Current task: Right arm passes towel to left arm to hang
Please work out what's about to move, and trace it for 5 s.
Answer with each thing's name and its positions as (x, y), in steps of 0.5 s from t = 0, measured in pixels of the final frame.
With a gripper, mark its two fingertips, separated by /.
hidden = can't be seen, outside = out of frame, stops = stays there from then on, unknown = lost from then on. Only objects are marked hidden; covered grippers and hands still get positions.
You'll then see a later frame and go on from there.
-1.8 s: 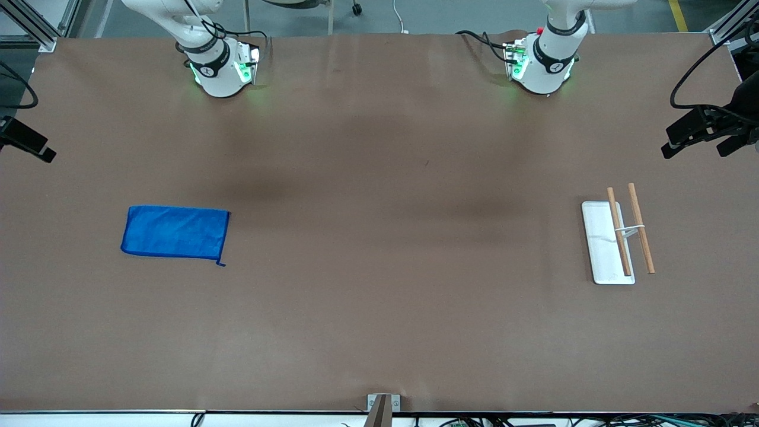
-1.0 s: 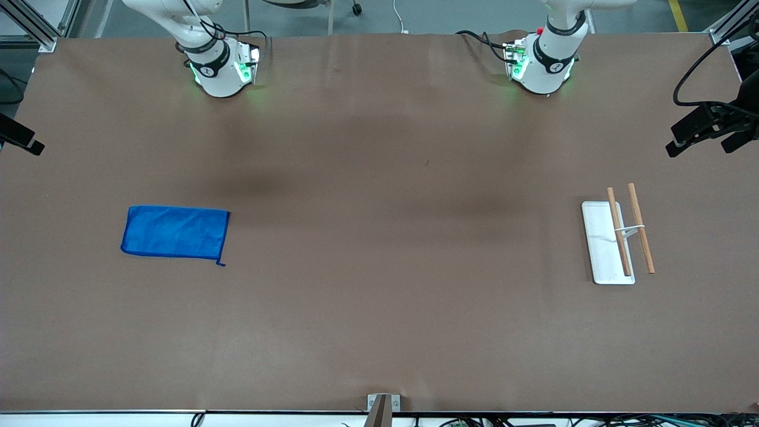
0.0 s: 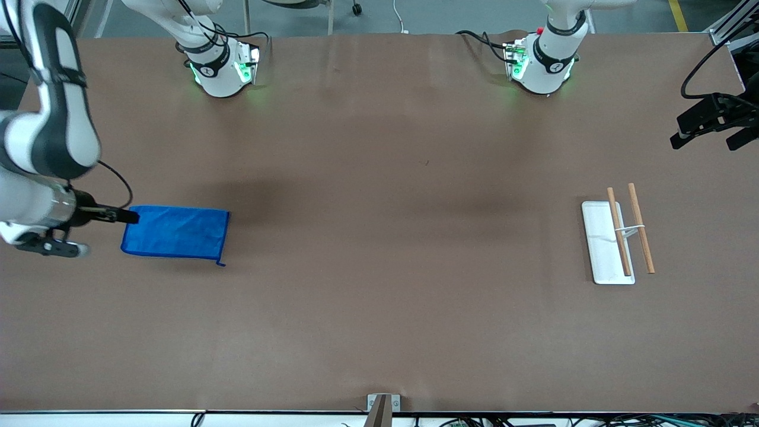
blue towel: (176, 232) (176, 232) (176, 232) (176, 232) (173, 232) (183, 233) (195, 234) (207, 235) (282, 220) (334, 208) (373, 195)
robot's left gripper: (675, 144)/(726, 145) (672, 144)/(722, 146) (671, 144)/(721, 146) (669, 145)/(719, 147) (669, 146)/(719, 148) (669, 146)/(719, 148) (667, 146)/(717, 148) (632, 143)/(673, 150) (575, 136)/(600, 151) (527, 132)/(531, 149) (491, 145)/(483, 158)
robot's right gripper: (99, 213)/(135, 219) (135, 228)/(166, 231) (141, 230)/(169, 233) (149, 228)/(176, 229) (160, 228)/(167, 229) (153, 224)/(155, 224) (148, 229)/(150, 229) (197, 229)/(199, 229) (274, 212)/(276, 212) (336, 198)/(337, 197) (378, 181)/(379, 180)

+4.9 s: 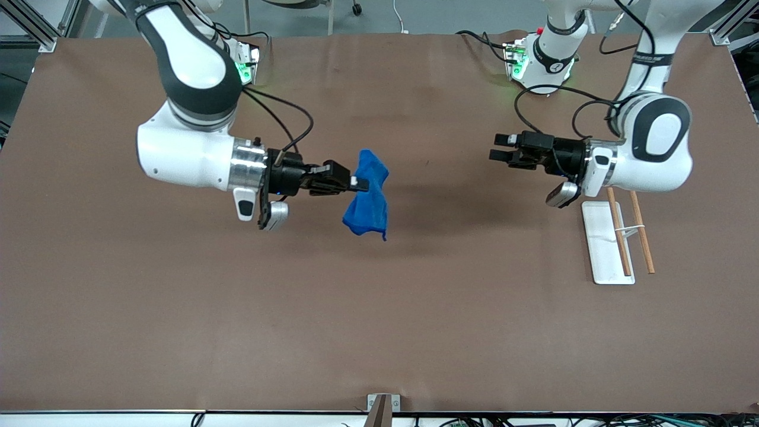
blue towel: (368, 197) (386, 188) (397, 183) (397, 183) (397, 184) (402, 205) (408, 236) (458, 232) (508, 228) (573, 221) (643, 213)
robot's left gripper: (495, 139)/(490, 153) (460, 158)/(453, 173) (420, 172)/(414, 182) (419, 192)/(412, 202) (413, 203)/(411, 206) (414, 211)/(414, 212) (424, 218)/(424, 218) (468, 210)/(468, 210) (534, 211)/(535, 212) (621, 212)/(622, 212) (713, 196)/(715, 196)
robot's right gripper: (367, 186)/(368, 186) (392, 172)/(394, 172) (396, 170)/(397, 170) (396, 171)/(397, 170) (396, 171)/(397, 170) (396, 171)/(397, 170) (356, 193)/(369, 185) (249, 235)/(277, 228) (139, 238)/(176, 240) (38, 191)/(79, 200) outside/(22, 155)

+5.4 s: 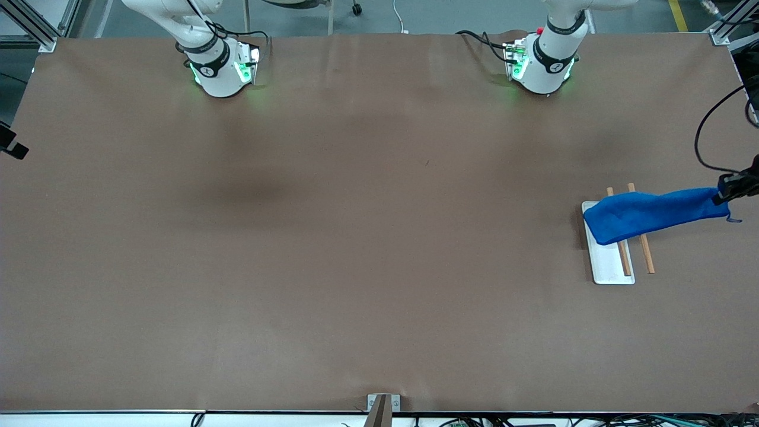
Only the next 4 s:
blue towel: (651, 213) (641, 218) (618, 218) stops
robot's left gripper: (715, 202)/(717, 202) (697, 221)/(701, 221) (683, 243)/(715, 243) (653, 209)/(696, 209) (671, 166)/(723, 165) (692, 153)/(746, 153) (674, 151)/(728, 153) (665, 152)/(718, 154) (669, 152)/(722, 155)

